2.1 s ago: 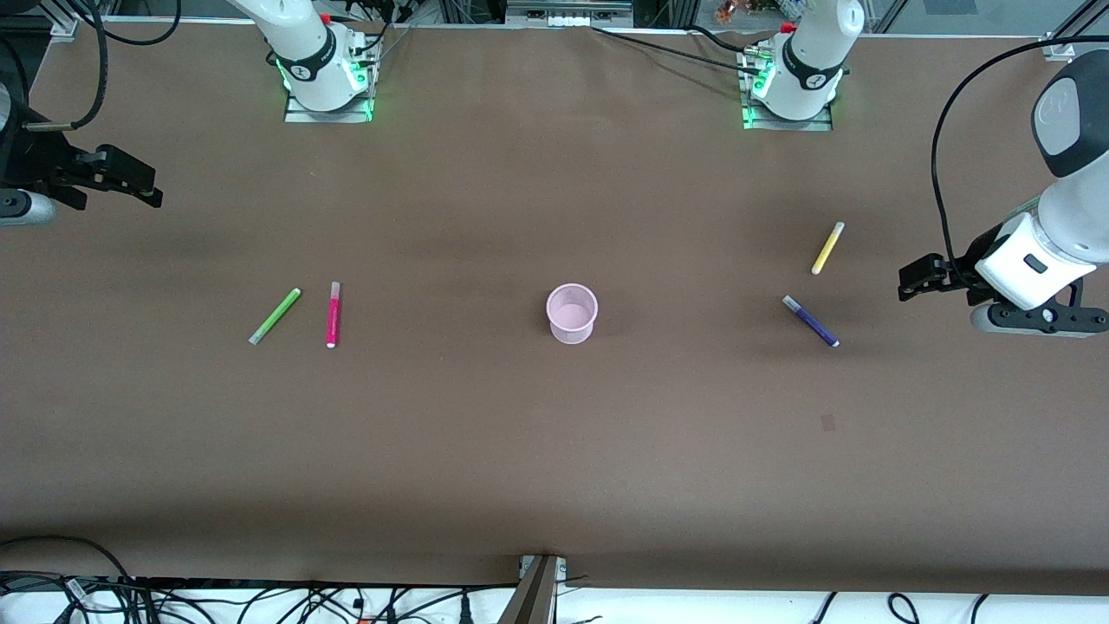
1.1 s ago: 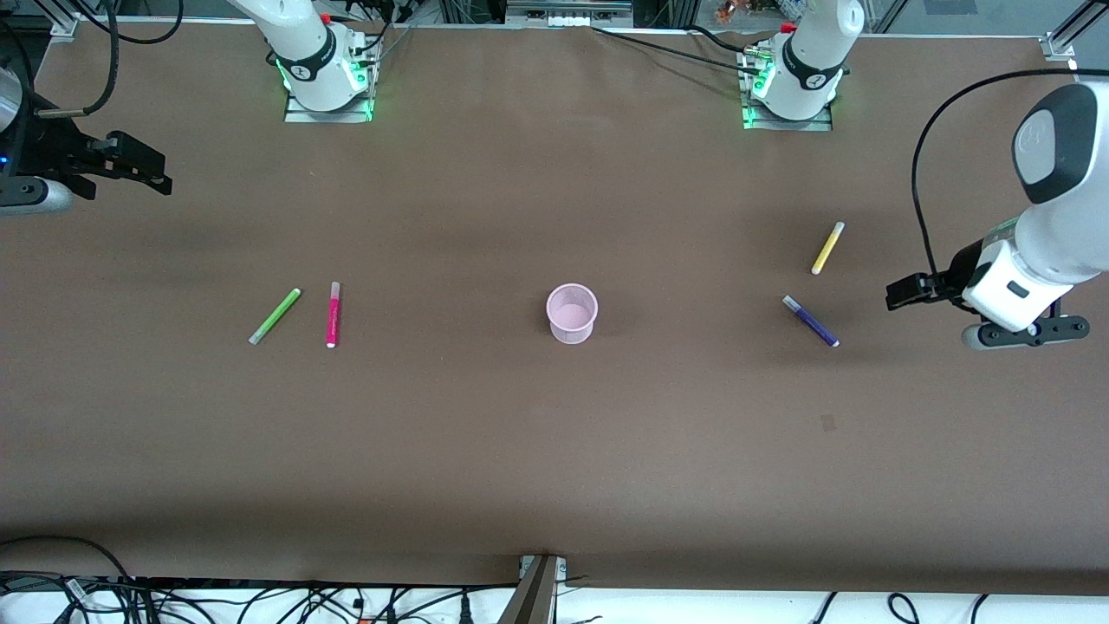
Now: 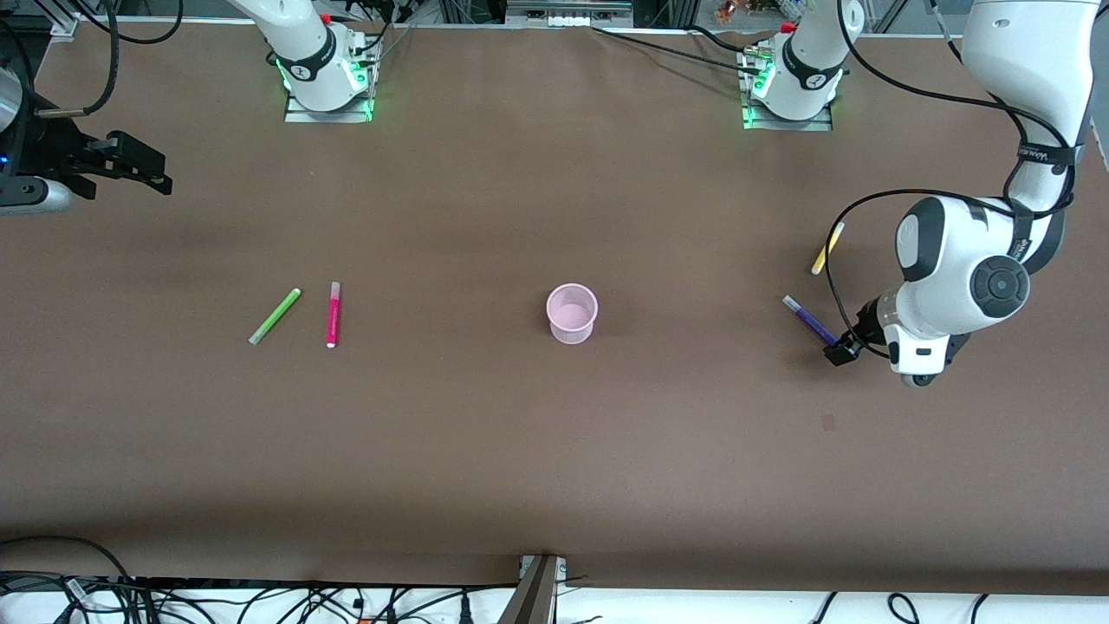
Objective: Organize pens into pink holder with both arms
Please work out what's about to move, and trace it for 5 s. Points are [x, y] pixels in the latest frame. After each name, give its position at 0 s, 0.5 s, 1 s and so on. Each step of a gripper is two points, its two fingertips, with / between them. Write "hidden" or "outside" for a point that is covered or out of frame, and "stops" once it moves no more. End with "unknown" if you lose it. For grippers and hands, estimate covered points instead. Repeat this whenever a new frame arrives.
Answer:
purple pen: [811, 321] [811, 321] [811, 321] [811, 321] [811, 321] [809, 324] [806, 329] [708, 318] [631, 314] [608, 315] [595, 314]
robot's left gripper: [827, 352]/[858, 319] [815, 354]/[844, 323] [815, 354]/[837, 329] [813, 352]/[834, 328] [816, 346]/[829, 332] [821, 344]/[827, 339] [824, 354]/[830, 348] [720, 341]/[726, 334] [644, 331]/[650, 324] [614, 335]/[621, 329] [611, 331]/[618, 326]
robot's right gripper: [98, 193]/[167, 189] [100, 193]/[169, 188] [100, 193]/[169, 188] [100, 193]/[169, 188] [100, 193]/[169, 188] [100, 193]/[169, 188] [102, 196]/[171, 192] [111, 207]/[179, 202] [141, 227]/[209, 219] [151, 239]/[217, 232] [173, 263]/[236, 254]

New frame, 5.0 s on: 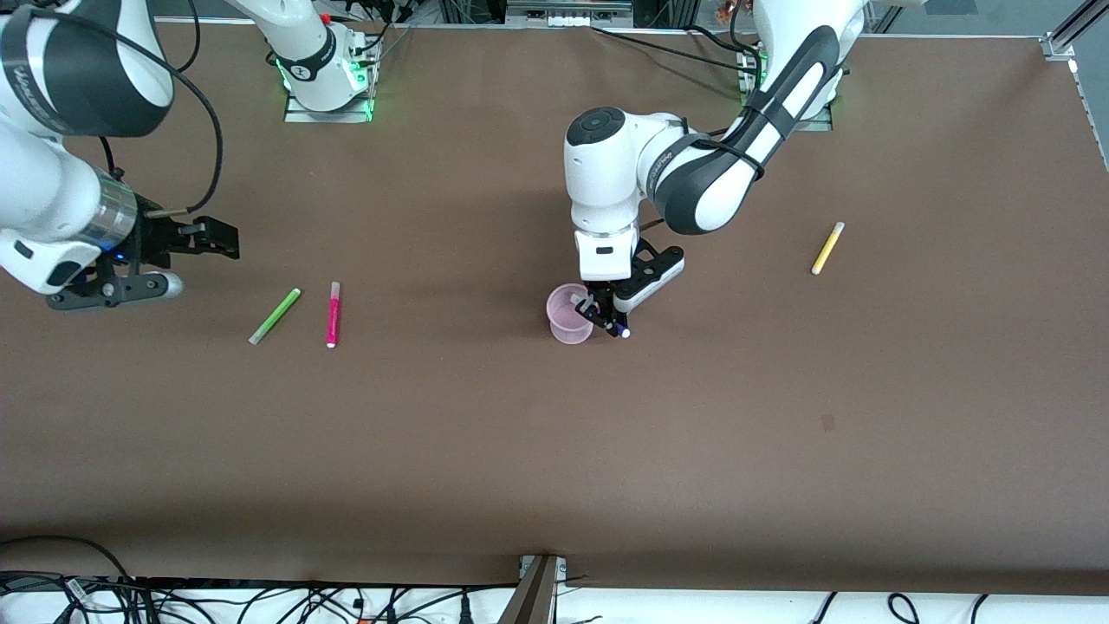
purple pen: [596, 314] [587, 317] [584, 320] [579, 315] [572, 307] stops
pink pen: [333, 314] [333, 314] [333, 314] [333, 314] [333, 314] [333, 314] [333, 314] [346, 315] [394, 315] [457, 314] [525, 323]
robot's left gripper: [611, 332]/[618, 326] [603, 336]/[611, 330] [598, 339]/[605, 333] [591, 344]/[612, 328] [589, 360]/[627, 329] [667, 396]/[706, 361] [749, 378]/[799, 348] [824, 358]/[885, 343] [889, 338]/[952, 338] [894, 335]/[956, 335] [916, 340]/[975, 337]
robot's right gripper: [170, 260]/[233, 252] [215, 280]/[274, 271] [251, 300]/[304, 296] [277, 321]/[325, 318] [301, 323]/[346, 320] [315, 323]/[344, 321] [325, 323]/[339, 322] [333, 322]/[340, 322] [365, 324]/[373, 323] [445, 320]/[454, 316] [530, 330]/[538, 324]

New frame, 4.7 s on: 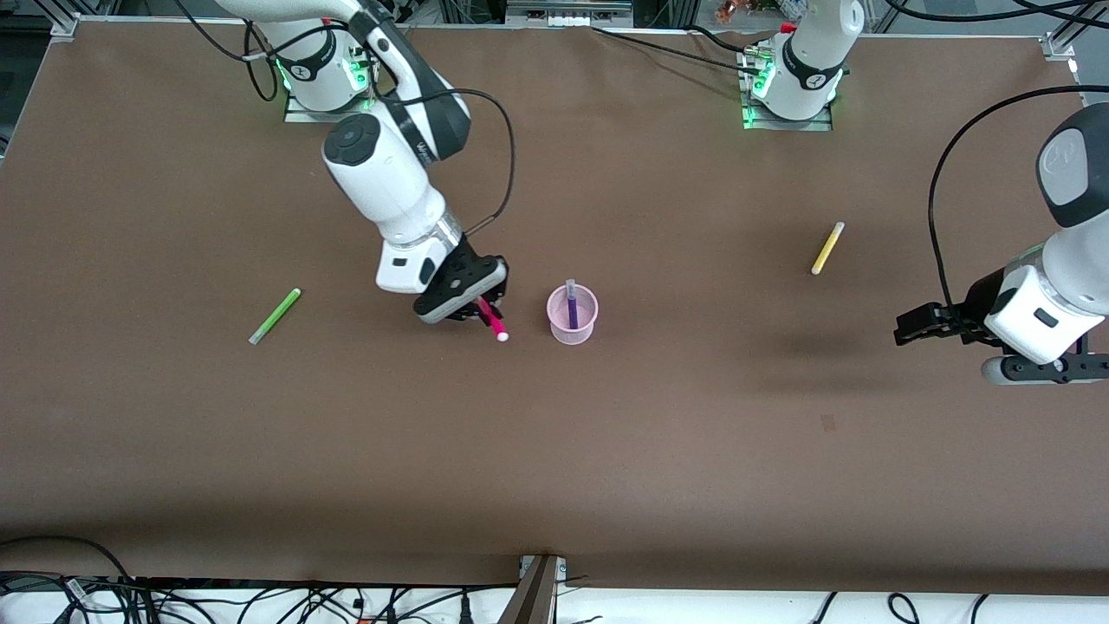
pink pen: [489, 314] [559, 331] [574, 330] [590, 329] [588, 323] [575, 319] [564, 309] [564, 309] [565, 309] [570, 315] [574, 321]
robot's left gripper: [899, 338]/[960, 337] [924, 341]/[982, 337] [980, 352]/[1044, 346] [985, 348]/[1052, 342] [980, 346]/[1047, 341] [968, 342]/[1034, 338] stops
robot's right gripper: [488, 322]/[496, 317] [561, 342]/[569, 336] [592, 341]/[600, 336] [593, 340]/[601, 334] [593, 340]/[600, 334] [580, 332]/[588, 327] [568, 325]/[576, 320] [573, 321]/[580, 315] [570, 320]/[578, 315] [564, 324]/[580, 312] [549, 328]/[591, 297]

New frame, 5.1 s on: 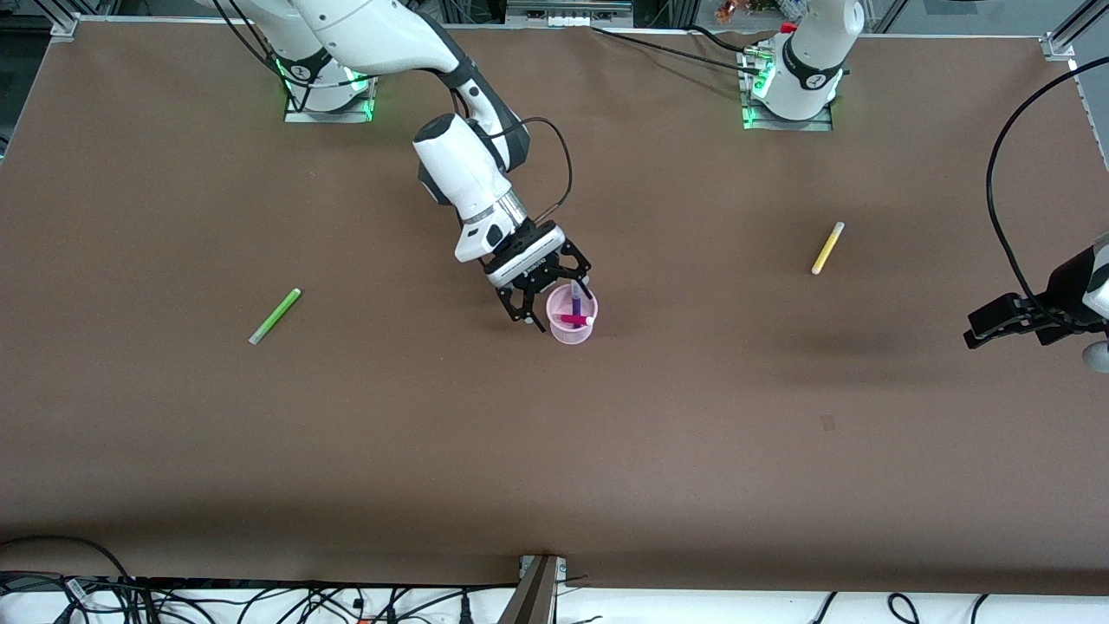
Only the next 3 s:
robot's left gripper: [970, 341]/[1037, 338] [976, 334]/[1046, 331] [960, 311]/[1035, 308] [956, 302]/[1030, 301] [940, 301]/[1013, 302] [922, 304]/[993, 308] [922, 304]/[993, 308]
robot's right gripper: [546, 329]/[589, 299] [505, 329]/[554, 300] [378, 284]/[436, 263] [211, 265]/[272, 246] [187, 233]/[247, 219] [169, 222]/[233, 210] [163, 219]/[228, 208]

